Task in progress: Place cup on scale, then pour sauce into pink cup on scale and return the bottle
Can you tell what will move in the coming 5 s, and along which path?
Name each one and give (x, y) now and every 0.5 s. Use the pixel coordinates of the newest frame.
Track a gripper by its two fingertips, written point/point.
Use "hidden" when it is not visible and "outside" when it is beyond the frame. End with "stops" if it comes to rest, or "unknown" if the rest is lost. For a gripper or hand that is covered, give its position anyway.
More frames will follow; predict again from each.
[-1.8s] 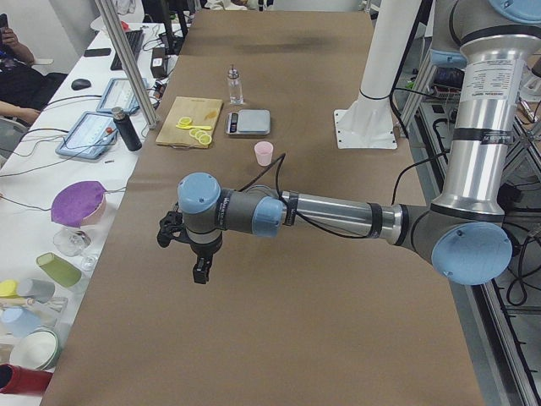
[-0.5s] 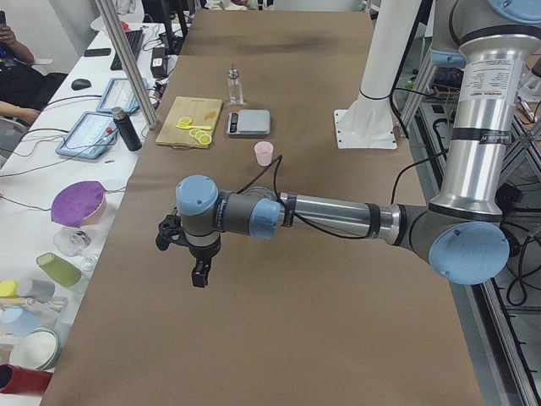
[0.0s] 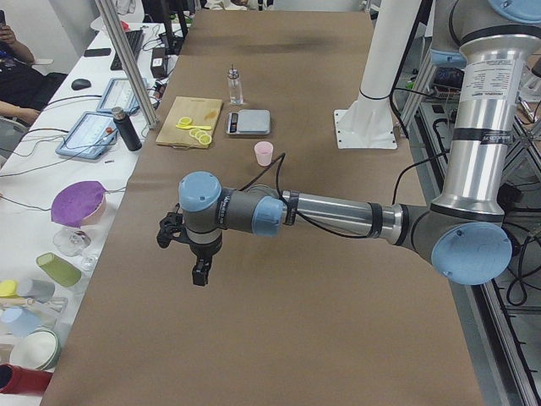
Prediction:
pink cup: (264, 153) (264, 153) (264, 153) hidden hidden (264, 153) (264, 153) (264, 153) (259, 143) (252, 127) (245, 113)
robot's left gripper: (204, 282)/(214, 253) (206, 278)/(215, 249) (202, 257)/(210, 229) (227, 201)/(228, 179) (250, 159)/(248, 141) (262, 154)/(260, 139) (266, 161)/(264, 147) (269, 162)/(267, 152) (266, 156)/(266, 156) (255, 136)/(255, 136) (248, 117)/(248, 116)

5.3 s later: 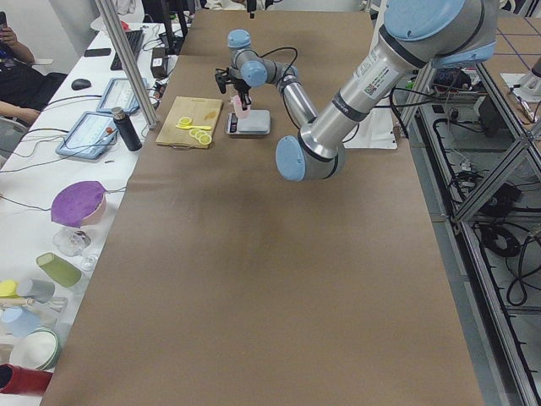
pink cup: (241, 106) (250, 110) stops
robot's left gripper: (245, 110)/(245, 110) (254, 113)/(254, 113) (255, 115)/(254, 112) (247, 114)/(241, 100) (241, 121)/(235, 106) (237, 127)/(231, 112) (232, 136)/(228, 120) (227, 143)/(224, 126) stops
robot's right gripper: (254, 19)/(251, 13) (255, 24)/(252, 18) (255, 24)/(253, 18) (254, 27)/(249, 21) (257, 37)/(251, 30) (264, 56)/(259, 47) (268, 69)/(263, 61) (261, 80)/(256, 72) (251, 83)/(248, 74) (247, 87)/(245, 77) (247, 89)/(244, 80)

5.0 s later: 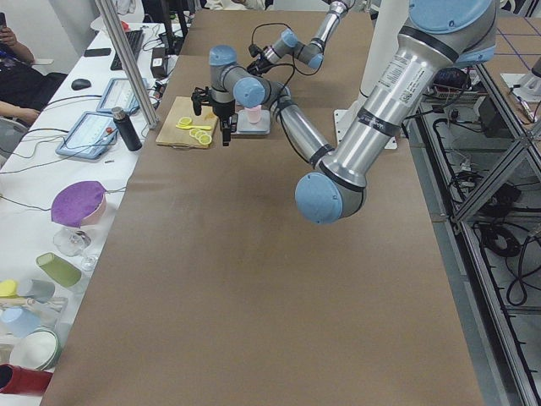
robot's left gripper: (226, 146)/(224, 129) (226, 147)/(223, 131) (225, 148)/(223, 131) (225, 149)/(223, 133) (225, 150)/(222, 134) (225, 150)/(222, 134) (224, 150)/(222, 134) (215, 156)/(214, 139) (210, 167)/(210, 151) (207, 173)/(207, 157) (205, 177)/(205, 161)
robot's right gripper: (246, 89)/(244, 80) (243, 90)/(241, 80) (241, 91)/(238, 81) (238, 92)/(236, 82) (236, 93)/(234, 84) (235, 90)/(232, 83) (234, 84)/(231, 75) (249, 82)/(246, 70) (253, 81)/(249, 68) (251, 81)/(246, 69) (248, 84)/(244, 72)

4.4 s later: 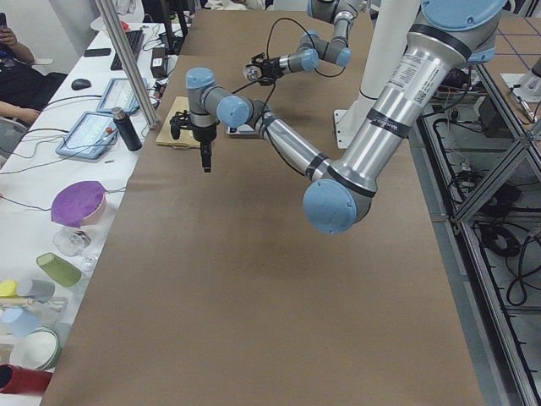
clear glass sauce bottle: (251, 72) (249, 73) (247, 75) (245, 76) (244, 76) (243, 76) (243, 77) (243, 75) (242, 70) stops
robot's left gripper: (208, 172)/(208, 155) (205, 176)/(206, 159) (203, 180)/(204, 163) (201, 183)/(202, 166) stops
robot's right gripper: (252, 80)/(247, 67) (248, 84)/(244, 72) (247, 83)/(242, 71) (245, 81)/(241, 70) (244, 81)/(241, 69) (243, 80)/(241, 69) (242, 79)/(240, 68) (244, 84)/(241, 72) (242, 80)/(239, 66) (243, 72)/(240, 60) (242, 69)/(242, 60)

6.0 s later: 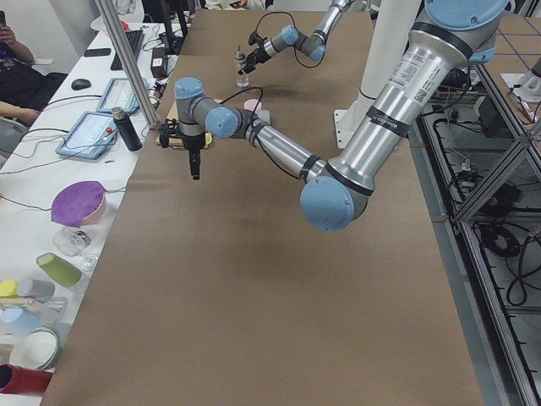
robot's left gripper: (197, 179)/(197, 162) (197, 180)/(197, 163) (197, 180)/(197, 163) (197, 180)/(197, 163) (197, 181)/(197, 163) (197, 181)/(197, 164) (197, 180)/(197, 163) (189, 188)/(195, 170) (173, 243)/(184, 221) (181, 284)/(191, 257) (192, 293)/(199, 264)
robot's right gripper: (240, 73)/(242, 67) (242, 76)/(243, 69) (243, 78)/(244, 71) (245, 79)/(246, 69) (248, 78)/(249, 69) (261, 67)/(261, 58) (255, 44)/(256, 35) (242, 22)/(242, 11) (250, 29)/(252, 18) (253, 25)/(254, 16) (255, 12)/(256, 6)

